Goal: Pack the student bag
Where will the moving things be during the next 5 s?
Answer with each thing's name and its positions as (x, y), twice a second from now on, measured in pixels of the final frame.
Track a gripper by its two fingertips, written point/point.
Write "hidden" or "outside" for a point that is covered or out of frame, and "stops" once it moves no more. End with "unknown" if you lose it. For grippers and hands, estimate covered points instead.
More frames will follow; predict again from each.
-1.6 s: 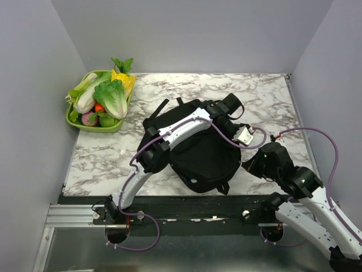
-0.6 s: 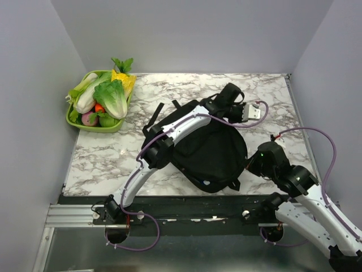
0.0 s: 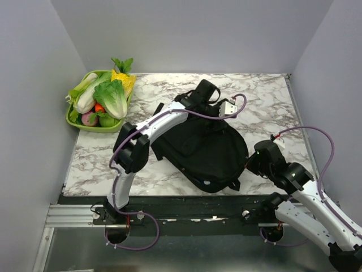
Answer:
black backpack: (201, 144) (199, 144) (197, 143) (196, 140) (195, 137) stops
robot's left gripper: (224, 118)/(223, 133) (215, 156)/(211, 175) (227, 162)/(226, 182) (222, 159)/(221, 179) (223, 147)/(224, 158) (226, 147)/(227, 152) (217, 131)/(218, 131) (221, 142)/(221, 144) (220, 161)/(220, 165) (211, 160)/(212, 164) (207, 148)/(208, 151)
robot's right gripper: (245, 162)/(245, 162) (244, 154)/(244, 154) (247, 151)/(247, 151) (248, 155)/(248, 155) (246, 156)/(251, 162) (237, 160)/(242, 167) (222, 154)/(229, 161) (233, 160)/(235, 162) (245, 152)/(252, 160) (247, 152)/(252, 157) (243, 151)/(248, 155)

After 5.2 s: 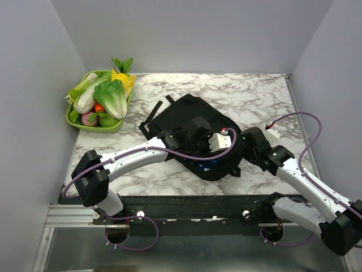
robot's left gripper: (207, 148)/(208, 151) (207, 145)/(208, 148) (221, 115)/(223, 136) (242, 123)/(238, 140) (248, 129)/(238, 145) (245, 144)/(243, 147) (244, 142)/(244, 142) (245, 133)/(245, 133) stops
robot's right gripper: (243, 151)/(247, 153) (246, 150)/(246, 150) (245, 154)/(245, 154) (244, 155)/(244, 155) (243, 157)/(243, 157) (243, 154)/(243, 154) (243, 160)/(243, 160) (243, 159)/(248, 163) (238, 141)/(243, 145) (239, 144)/(244, 148) (242, 145)/(242, 145)

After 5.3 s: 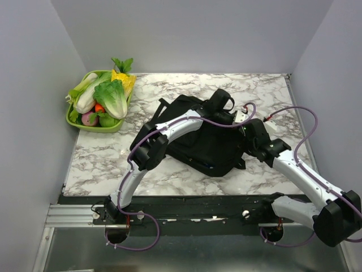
black backpack: (199, 135) (203, 135) (208, 135) stops
robot's left gripper: (244, 134)/(244, 134) (247, 136)/(247, 136) (253, 125)/(253, 125) (246, 115)/(246, 115) (236, 109)/(239, 120) (235, 144)/(235, 159) (233, 137)/(233, 148) (226, 127)/(227, 133) (216, 123)/(217, 129) (224, 131)/(225, 138) (222, 133)/(223, 140)
robot's right gripper: (242, 144)/(242, 144) (243, 153)/(243, 153) (227, 161)/(227, 161) (230, 160)/(234, 162) (257, 153)/(266, 162) (258, 146)/(267, 156) (256, 148)/(265, 157) (250, 144)/(259, 154) (248, 134)/(258, 143) (240, 135)/(247, 144) (240, 134)/(246, 145)

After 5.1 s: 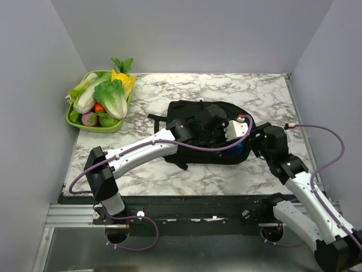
black backpack: (210, 133) (210, 133) (210, 133) (210, 133) (207, 134) (194, 140) (189, 144) stops
robot's left gripper: (221, 133)/(223, 141) (228, 143)/(230, 153) (236, 141)/(238, 153) (232, 141)/(235, 153) (223, 142)/(227, 154) (194, 129)/(199, 142) (188, 159)/(188, 173) (190, 169)/(188, 183) (184, 161)/(184, 174) (184, 155)/(185, 166) (186, 155)/(187, 166)
robot's right gripper: (244, 130)/(250, 141) (253, 130)/(259, 142) (253, 138)/(254, 140) (247, 134)/(252, 143) (244, 138)/(244, 138) (207, 172)/(208, 172) (211, 170)/(219, 174) (210, 163)/(221, 163) (212, 165)/(220, 163) (208, 170)/(213, 168) (210, 171)/(210, 171)

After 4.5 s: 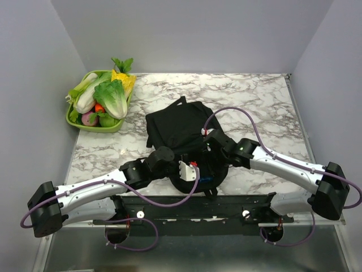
robot's left gripper: (184, 156)/(184, 166) (186, 155)/(187, 166) (186, 156)/(187, 166) (187, 157)/(189, 170) (203, 154)/(205, 166) (206, 184)/(206, 196) (209, 184)/(209, 203) (202, 161)/(207, 179) (204, 180)/(205, 185) (206, 184)/(206, 184) (207, 185)/(207, 185)
robot's right gripper: (208, 170)/(213, 168) (210, 171)/(210, 171) (216, 169)/(216, 169) (230, 164)/(230, 164) (229, 164)/(229, 164) (230, 163)/(230, 163) (230, 164)/(230, 164) (229, 166)/(229, 166) (230, 166)/(230, 166) (234, 163)/(234, 163) (238, 156)/(238, 156)

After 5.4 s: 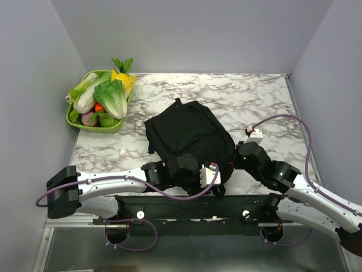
robot's left gripper: (207, 176)/(208, 192) (205, 132)/(210, 148) (234, 140)/(226, 155) (238, 145)/(230, 155) (241, 148)/(233, 160) (242, 152)/(233, 164) (235, 158)/(234, 159) (238, 155)/(238, 155) (247, 129)/(247, 129) (235, 140)/(232, 143) (238, 143)/(229, 152)
robot's right gripper: (230, 155)/(230, 155) (226, 163)/(226, 163) (229, 164)/(229, 164) (230, 166)/(230, 166) (231, 164)/(231, 164) (230, 164)/(230, 164) (231, 165)/(231, 165) (230, 165)/(230, 165) (225, 167)/(225, 167) (230, 166)/(230, 166) (230, 167)/(230, 167)

